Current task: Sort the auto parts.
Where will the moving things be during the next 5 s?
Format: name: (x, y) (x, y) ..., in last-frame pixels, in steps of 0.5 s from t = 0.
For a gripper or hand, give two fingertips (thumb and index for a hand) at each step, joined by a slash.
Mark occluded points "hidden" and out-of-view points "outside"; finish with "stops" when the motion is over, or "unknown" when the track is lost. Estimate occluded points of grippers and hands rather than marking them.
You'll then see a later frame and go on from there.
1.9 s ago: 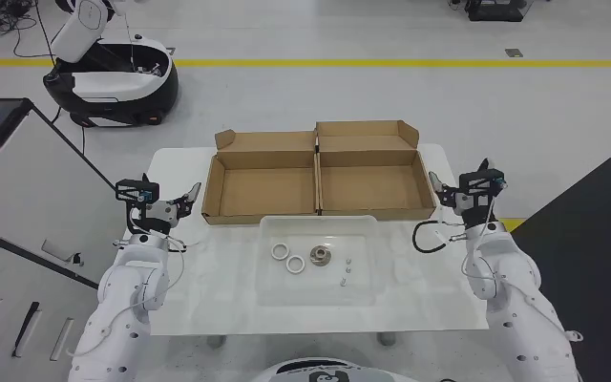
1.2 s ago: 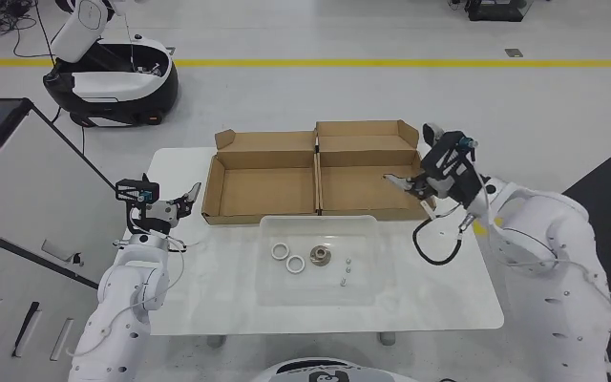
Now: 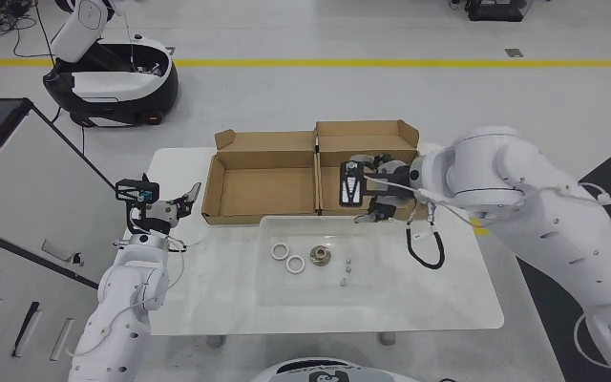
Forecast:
robot's right gripper: (357, 224)/(360, 155) (357, 252)/(350, 186) (361, 268)/(356, 207) (355, 286)/(352, 226) (352, 289)/(352, 234) (347, 279)/(349, 250) (349, 287)/(351, 259) (348, 291)/(349, 264) (345, 289)/(348, 264) stops

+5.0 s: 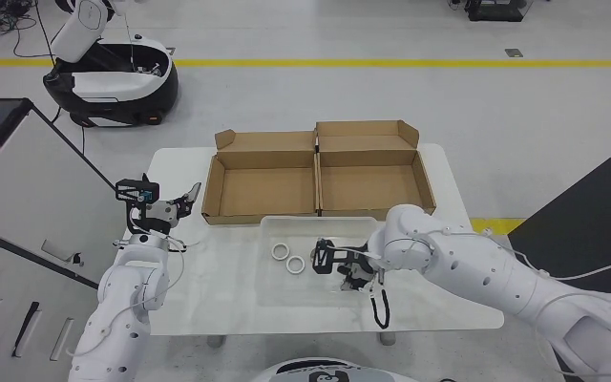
small silver bolt: (343, 282) (343, 282) (343, 282) (343, 283) (333, 265) (324, 217) (325, 213) (325, 213) (325, 213) (345, 208) (365, 202)
robot's right gripper: (344, 289)/(347, 268) (343, 287)/(345, 272) (341, 286)/(343, 273) (344, 279)/(344, 278) (335, 259)/(335, 259) (327, 211)/(327, 210) (328, 206)/(328, 205) (328, 206)/(328, 205) (328, 206)/(328, 206) (325, 204)/(325, 203) (366, 195)/(366, 195)

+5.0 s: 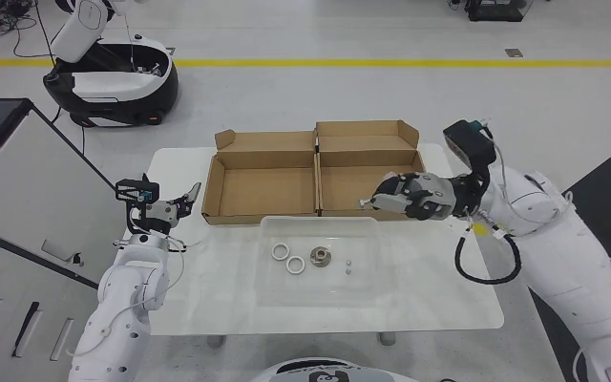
small silver bolt: (365, 202) (425, 205) (439, 214) (503, 206) (527, 197) (494, 193) (462, 190) (453, 191) (449, 194) (447, 189) (446, 183)
robot's right gripper: (366, 195)/(366, 195) (416, 189)/(415, 188) (429, 201)/(428, 200) (444, 195)/(442, 194) (446, 212)/(445, 211) (401, 212)/(399, 211) (453, 180)/(451, 179) (380, 185)/(379, 184) (424, 183)/(422, 182) (440, 184)/(438, 183) (440, 184)/(438, 183)

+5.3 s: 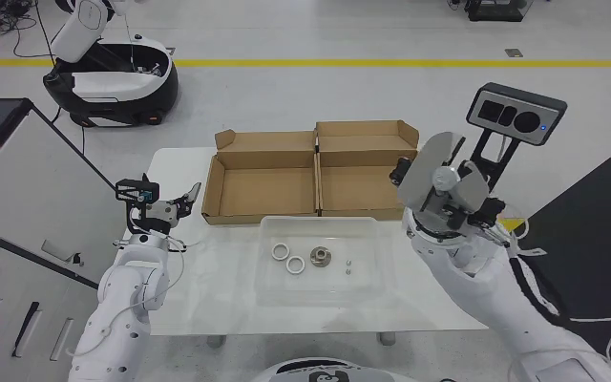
small silver bolt: (445, 179) (406, 127) (380, 111) (375, 126) (377, 127) (383, 145) (385, 168) (391, 179) (399, 184) (402, 188) (401, 189)
robot's right gripper: (430, 168)/(428, 167) (413, 130)/(412, 130) (383, 106)/(383, 105) (361, 124)/(361, 123) (386, 115)/(386, 115) (381, 135)/(381, 134) (387, 165)/(387, 164) (392, 174)/(393, 174) (400, 179)/(400, 178) (404, 186)/(404, 185) (397, 193)/(407, 180)

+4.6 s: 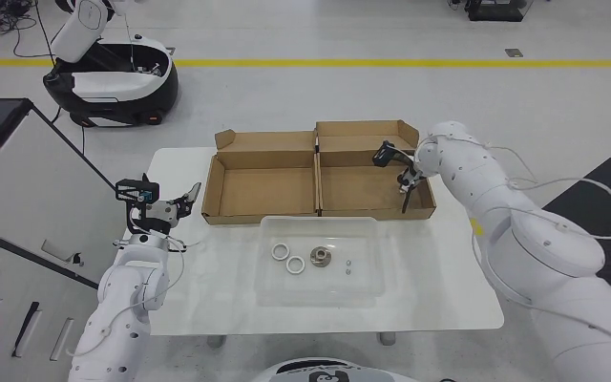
robot's right gripper: (404, 186)/(404, 186) (397, 191)/(409, 176) (389, 174)/(408, 136) (368, 178)/(380, 129) (368, 229)/(374, 167) (372, 272)/(367, 207) (363, 278)/(353, 219) (353, 279)/(348, 239) (356, 276)/(354, 249) (354, 272)/(353, 247) (353, 267)/(353, 246)

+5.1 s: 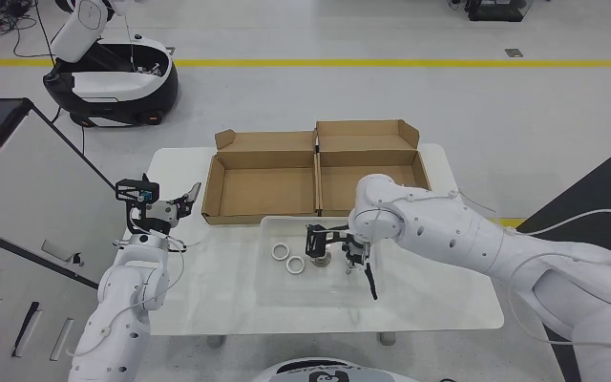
robot's right gripper: (353, 266)/(353, 246) (351, 265)/(352, 249) (350, 262)/(351, 251) (349, 264)/(350, 251) (348, 264)/(348, 251) (348, 264)/(349, 252) (347, 264)/(348, 252) (347, 265)/(348, 253) (348, 263)/(349, 254) (345, 251)/(345, 250) (342, 248)/(342, 247)

